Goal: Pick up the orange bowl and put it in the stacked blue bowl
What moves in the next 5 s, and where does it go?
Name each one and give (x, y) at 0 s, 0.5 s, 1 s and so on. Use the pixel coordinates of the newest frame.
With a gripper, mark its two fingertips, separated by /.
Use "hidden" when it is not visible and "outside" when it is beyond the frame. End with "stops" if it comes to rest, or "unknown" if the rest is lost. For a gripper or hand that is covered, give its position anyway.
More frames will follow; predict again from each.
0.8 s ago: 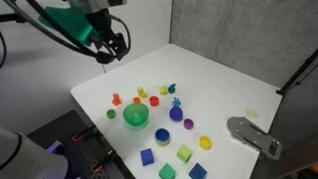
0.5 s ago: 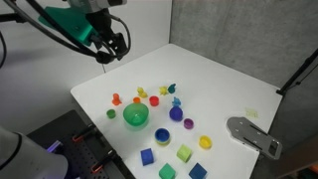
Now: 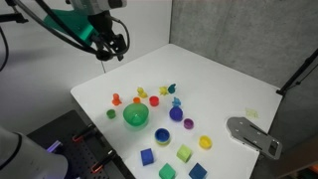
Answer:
small red-orange bowl: (154, 101) (154, 101) (154, 101) (154, 101) (154, 101) (154, 101) (154, 101) (154, 101) (154, 101) (154, 101) (160, 104)
gripper: (120, 60)/(102, 51) (127, 65)/(112, 56) (137, 76)/(125, 68) (144, 89)/(133, 81) (150, 95)/(140, 88) (156, 100)/(149, 92) (158, 105)/(152, 97) (159, 107)/(153, 99) (158, 107)/(154, 101) (157, 105)/(156, 104) (162, 107)/(162, 106)

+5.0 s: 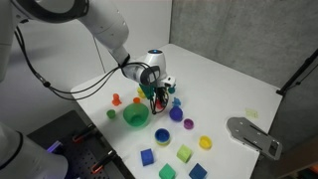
small red-orange bowl: (160, 104) (168, 115) (167, 121) (164, 127) (161, 133) stops
gripper: (162, 107)/(162, 106) (171, 119)/(171, 118) (168, 132)/(168, 130) (164, 136)/(164, 135) (165, 139)/(164, 138) (166, 140)/(165, 138) (165, 138)/(164, 136) (166, 140)/(162, 131) (164, 136)/(156, 123) (158, 120)/(147, 110) (140, 99)/(128, 91)

